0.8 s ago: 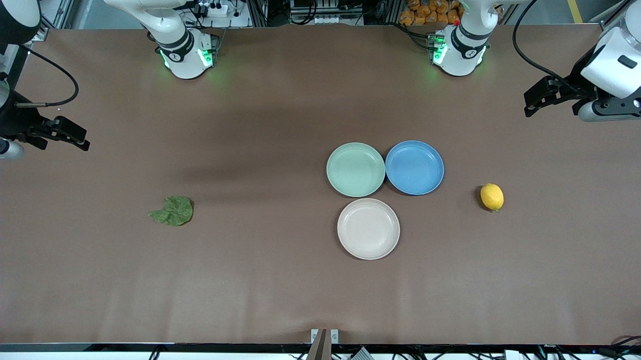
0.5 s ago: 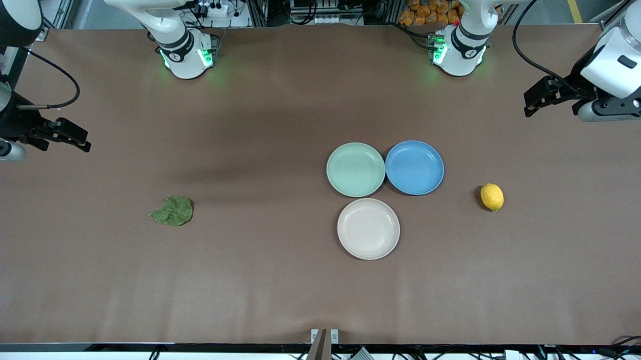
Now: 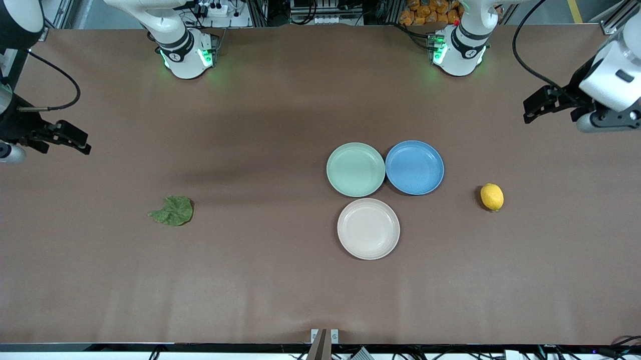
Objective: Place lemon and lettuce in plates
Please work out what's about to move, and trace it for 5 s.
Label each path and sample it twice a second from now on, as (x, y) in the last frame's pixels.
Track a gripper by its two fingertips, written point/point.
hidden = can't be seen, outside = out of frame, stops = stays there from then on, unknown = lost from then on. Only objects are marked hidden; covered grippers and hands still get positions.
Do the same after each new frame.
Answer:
green lettuce leaf: (172, 211) (172, 211) (172, 211) (172, 211) (172, 211) (170, 211) (168, 210) (165, 210) (199, 203) (263, 183) (330, 162)
yellow lemon: (492, 197) (492, 197) (492, 197) (492, 197) (492, 197) (491, 198) (490, 198) (489, 199) (494, 218) (463, 226) (429, 232)
robot's left gripper: (527, 120)/(569, 118) (514, 141)/(554, 139) (494, 163)/(529, 161) (485, 174)/(517, 172) (482, 185)/(511, 183) (479, 193)/(507, 191) (475, 195)/(501, 193) (480, 200)/(498, 199) (485, 219)/(505, 217) (455, 228)/(474, 226) (419, 232)/(437, 230)
robot's right gripper: (50, 150)/(88, 151) (91, 185)/(124, 186) (136, 198)/(165, 202) (149, 207)/(176, 210) (144, 209)/(169, 214) (151, 213)/(169, 217) (160, 217)/(163, 218) (152, 213)/(153, 213) (185, 206)/(185, 206) (262, 180)/(263, 180) (323, 161)/(324, 161)

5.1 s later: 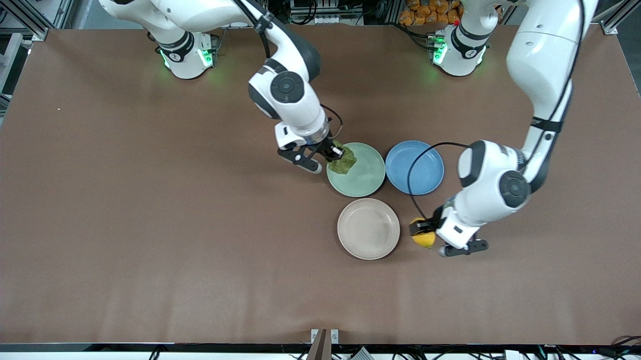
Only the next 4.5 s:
green lettuce leaf: (340, 159) (357, 150) (355, 158) stops
yellow lemon: (424, 233) (391, 231) (379, 235) stops
robot's left gripper: (412, 233)/(430, 230) (376, 231)/(393, 228) (367, 230)/(392, 224) (409, 251)/(433, 241) (454, 241)/(478, 229) (491, 209)/(517, 199) (522, 190)/(552, 183) (548, 166)/(585, 161) (553, 135)/(597, 134) (547, 128)/(591, 128)
robot's right gripper: (329, 159)/(329, 159) (349, 146)/(350, 147) (344, 146)/(354, 151) (326, 150)/(350, 163) (263, 152)/(291, 168) (154, 151)/(188, 162) (87, 147)/(123, 153) (77, 151)/(116, 155) (68, 152)/(109, 155) (44, 152)/(87, 154)

